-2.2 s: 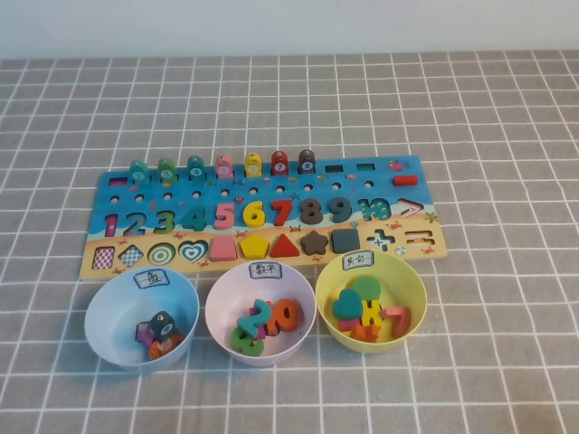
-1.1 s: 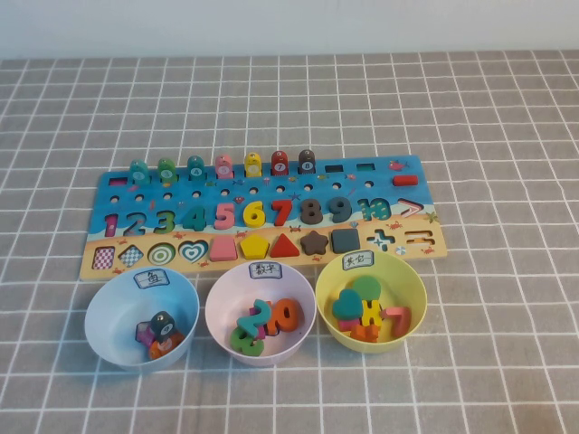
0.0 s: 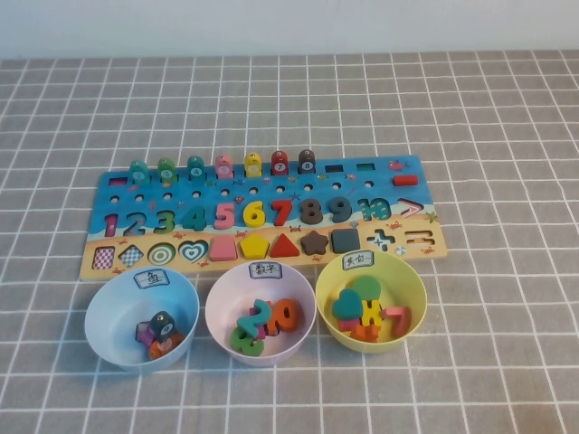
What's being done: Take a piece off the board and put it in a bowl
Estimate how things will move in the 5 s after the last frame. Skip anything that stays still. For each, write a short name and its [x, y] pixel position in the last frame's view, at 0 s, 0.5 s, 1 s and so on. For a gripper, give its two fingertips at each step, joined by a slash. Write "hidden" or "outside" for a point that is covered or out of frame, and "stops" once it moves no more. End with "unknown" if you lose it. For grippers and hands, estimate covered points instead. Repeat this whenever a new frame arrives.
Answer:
robot's left gripper: outside [24, 193]/[25, 193] [81, 133]/[81, 133] [96, 129]/[96, 129] [144, 129]/[145, 129] [132, 132]/[142, 134] [125, 151]/[147, 153] [120, 163]/[142, 164] [127, 169]/[148, 170] [131, 174]/[152, 175] [131, 174]/[151, 175]

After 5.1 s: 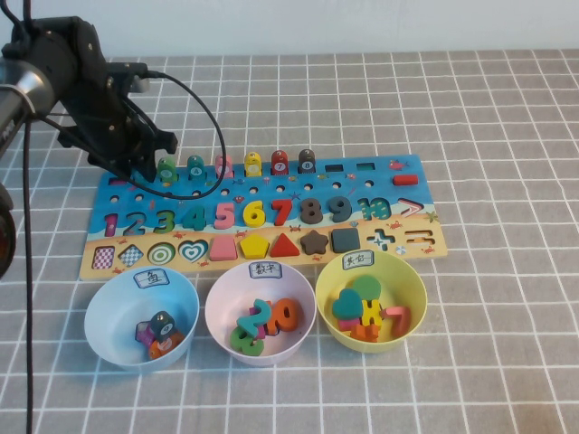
light teal fish peg: [138, 172] [138, 172] [136, 170] [130, 158] [111, 126] hidden hidden [126, 324] [127, 332] [128, 338] [128, 340]
robot's left gripper: [132, 174]/[150, 175] [131, 174]/[146, 175] [130, 176]/[145, 177] [126, 160]/[141, 161] [102, 111]/[118, 113] [74, 179]/[95, 183] [104, 282]/[124, 287] [124, 316]/[143, 322] [116, 326]/[133, 333] [115, 332]/[133, 339] [120, 331]/[150, 344]

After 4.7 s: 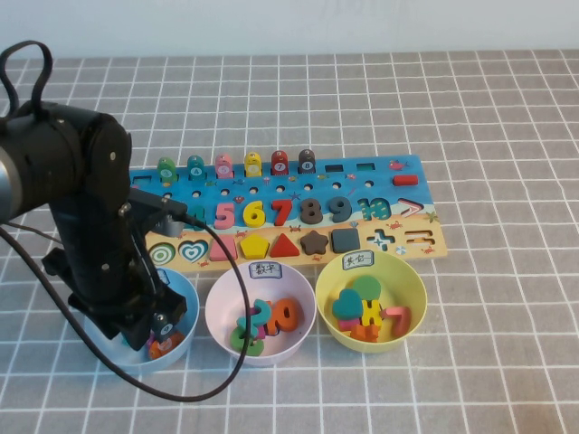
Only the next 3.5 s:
robot's left gripper: [118, 332]/[136, 340] [115, 327]/[150, 341] [58, 366]/[60, 367] [71, 424]/[72, 424] [80, 398]/[80, 398] [86, 393]/[86, 393] [79, 383]/[80, 383] [4, 355]/[4, 355]

